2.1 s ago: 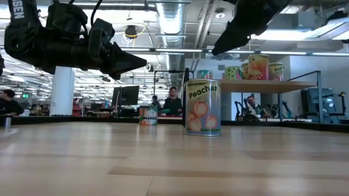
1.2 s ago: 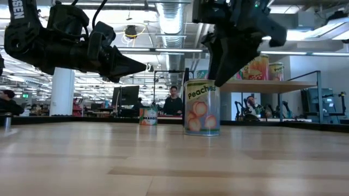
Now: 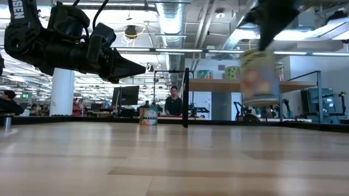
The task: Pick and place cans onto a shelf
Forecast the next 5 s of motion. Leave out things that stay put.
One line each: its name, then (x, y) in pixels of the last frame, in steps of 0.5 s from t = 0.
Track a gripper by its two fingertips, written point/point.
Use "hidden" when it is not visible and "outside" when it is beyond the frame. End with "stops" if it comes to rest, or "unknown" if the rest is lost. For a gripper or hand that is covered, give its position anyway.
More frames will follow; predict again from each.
tall peaches can: (260, 78) (292, 53) (296, 54) (293, 62) (288, 67) (286, 69) stops
robot's left gripper: (146, 71)/(146, 71) (146, 71)/(146, 71) (146, 71)/(146, 71) (146, 71)/(146, 71) (146, 71)/(146, 71) (146, 72)/(146, 72) (147, 84)/(147, 84) (151, 97)/(152, 98) (146, 101)/(147, 104) (147, 106)/(147, 109) (147, 106)/(146, 108)
robot's right gripper: (259, 51)/(259, 51) (306, 29)/(306, 29) (294, 35)/(294, 35) (289, 45)/(289, 45) (286, 55)/(286, 55) (280, 56)/(281, 56) (277, 39)/(277, 39) (272, 37)/(272, 38) (270, 17)/(270, 17) (266, 3)/(266, 3) outside

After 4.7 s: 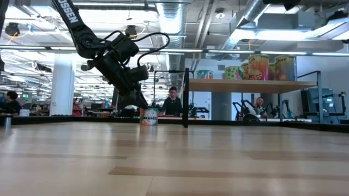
short oranges can: (149, 116) (149, 116) (148, 116) (160, 105) (193, 97) (203, 114) (202, 116) (201, 118) (200, 119) (197, 118) (194, 118)
robot's left gripper: (147, 106)/(147, 108) (147, 105)/(146, 109) (151, 112)/(150, 114) (155, 97)/(155, 97) (196, 85)/(196, 85) (208, 104)/(208, 104) (211, 94)/(213, 94) (188, 61)/(188, 61) (143, 61)/(143, 61) (138, 65)/(138, 65) (138, 67)/(138, 67)
robot's right gripper: outside/(265, 0) outside outside outside (263, 11)/(262, 12) (257, 21)/(257, 22) (256, 22)/(255, 23) (237, 44)/(236, 45) (210, 81)/(207, 81) (204, 110)/(202, 108) (200, 102)/(198, 100)

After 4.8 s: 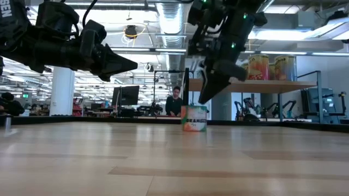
short oranges can: (194, 118) (193, 118) (193, 119) (202, 68) (209, 68) (210, 72) stops
robot's left gripper: (138, 66)/(138, 66) (138, 66)/(138, 66) (138, 66)/(138, 66) (138, 66)/(138, 66) (138, 67)/(138, 67) (138, 67)/(138, 67) (138, 67)/(138, 67) (137, 68)/(137, 68) (137, 66)/(137, 66) (126, 67)/(126, 67) (126, 71)/(126, 71)
robot's right gripper: (201, 103)/(200, 102) (200, 106)/(197, 103) (203, 115)/(201, 113) (205, 65)/(205, 66) (208, 59)/(208, 59) (208, 65)/(208, 65) (206, 64)/(206, 65) (205, 54)/(205, 55) (206, 44)/(206, 44) (234, 51)/(234, 51) (253, 57)/(253, 57)

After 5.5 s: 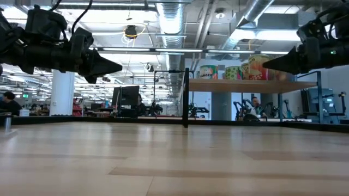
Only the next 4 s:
robot's left gripper: (122, 69)/(122, 69) (115, 61)/(115, 61) (98, 54)/(98, 54) (93, 47)/(93, 47) stops

